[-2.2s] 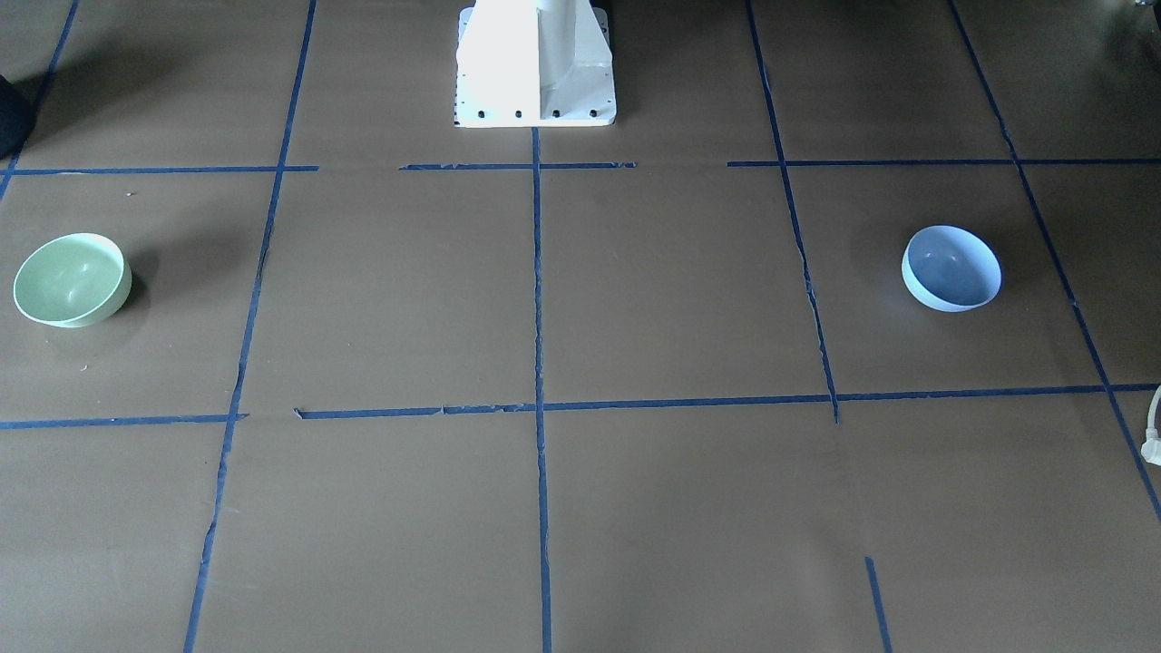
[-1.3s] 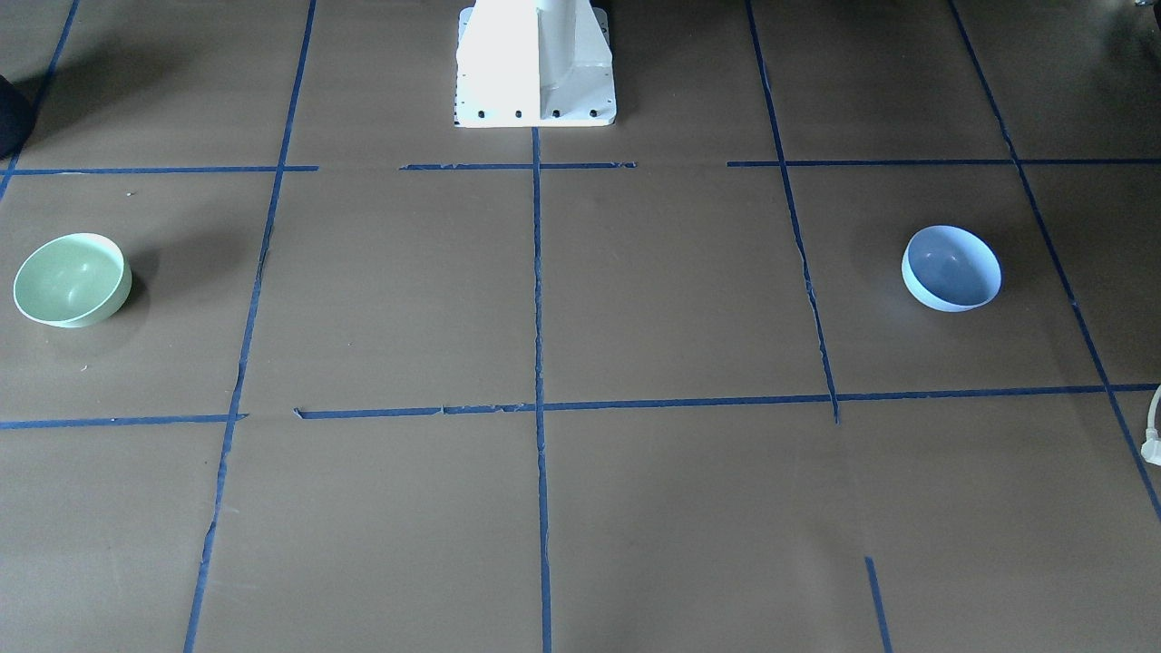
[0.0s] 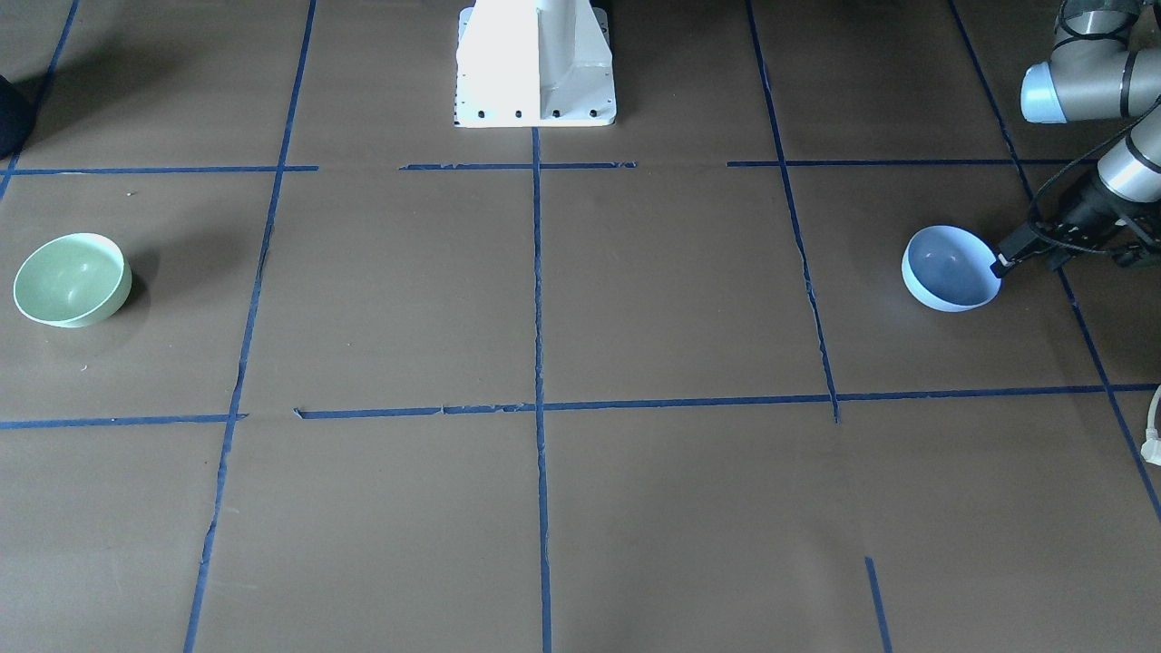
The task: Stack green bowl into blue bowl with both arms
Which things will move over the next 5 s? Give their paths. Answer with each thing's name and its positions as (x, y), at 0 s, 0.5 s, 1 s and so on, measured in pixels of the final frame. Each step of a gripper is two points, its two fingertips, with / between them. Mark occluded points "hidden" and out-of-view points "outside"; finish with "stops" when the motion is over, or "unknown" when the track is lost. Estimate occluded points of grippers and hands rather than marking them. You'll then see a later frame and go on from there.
blue bowl: (951, 268) (951, 268) (942, 262) (903, 259) (759, 273) (615, 286) (546, 287) (538, 288) stops
robot's left gripper: (1040, 268)/(991, 274) (1008, 270)/(961, 274) (974, 269)/(960, 271) (952, 257)/(950, 257) (868, 273)/(866, 273) (656, 277)/(654, 278) (581, 276)/(579, 277) (580, 269)/(559, 275) (647, 233)/(586, 249) (727, 201)/(662, 214) (760, 194)/(694, 206)
robot's right gripper: outside outside outside outside outside outside outside outside outside outside (42, 276)/outside

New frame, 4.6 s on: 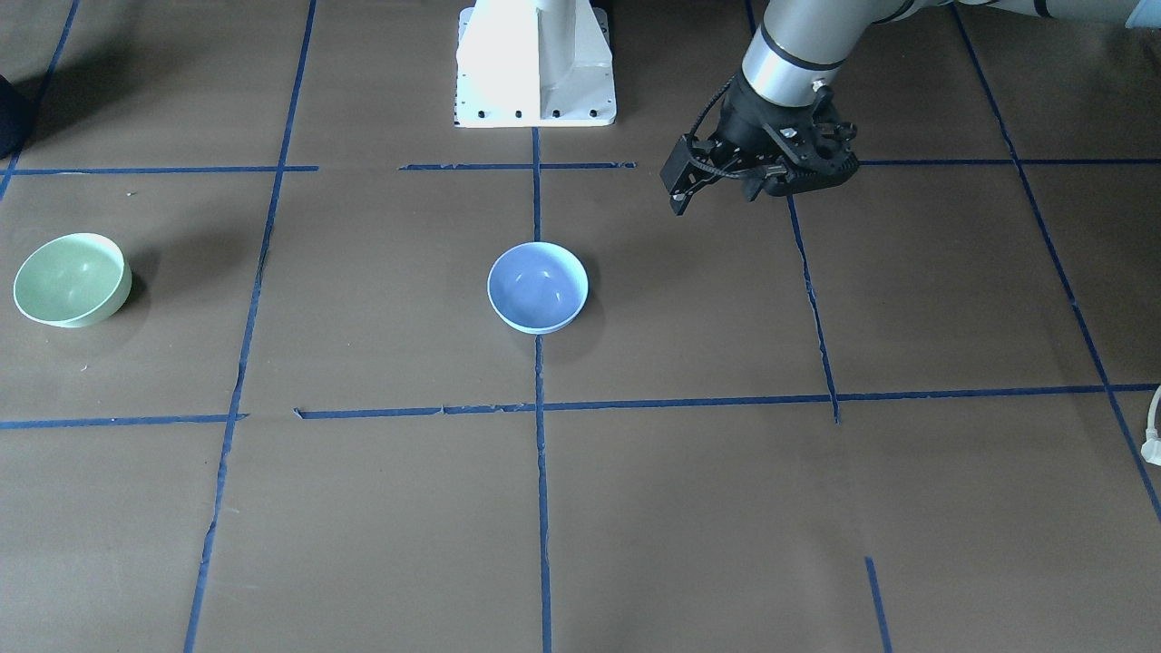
green bowl: (73, 281) (73, 281) (73, 281) (73, 281) (109, 280) (243, 281) (363, 280) (436, 275) (509, 269) (536, 274) (537, 284)
robot's left gripper: (740, 198)/(674, 210) (761, 195)/(695, 206) (764, 194)/(698, 205) (768, 195)/(702, 207) (789, 192)/(723, 202) (878, 195)/(808, 195) (934, 227)/(862, 234) (1029, 249)/(951, 256) (1071, 258)/(992, 263) (1076, 260)/(997, 266) (1084, 261)/(1005, 266)
robot's right gripper: outside (52, 277)/outside (60, 282)/(10, 279) (51, 286)/(39, 285) (80, 279)/(78, 279) (194, 297)/(192, 297) (370, 287)/(368, 287) (470, 276)/(468, 277) (493, 270)/(490, 270) (502, 267)/(478, 271) (481, 280)/(428, 287)

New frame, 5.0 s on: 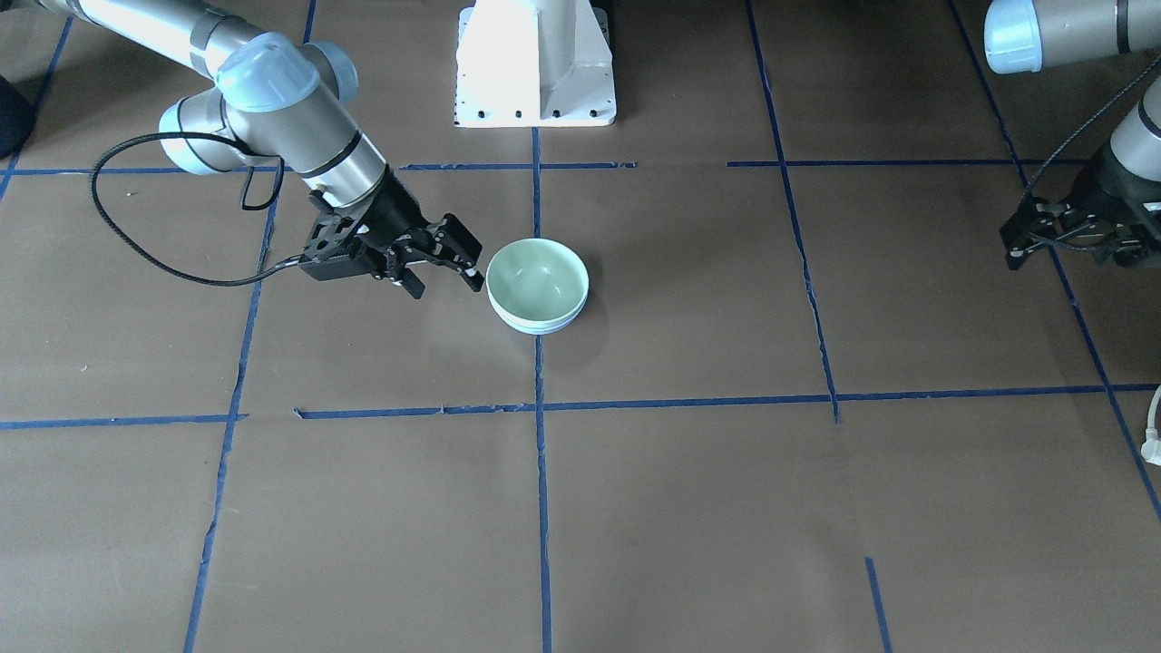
robot's left gripper: (1086, 262)/(1006, 266) outside/(1087, 268) outside/(1146, 262) outside outside outside stops
robot's right gripper: (478, 281)/(424, 288) (341, 318)/(282, 330) (91, 322)/(20, 343) outside outside outside outside stops

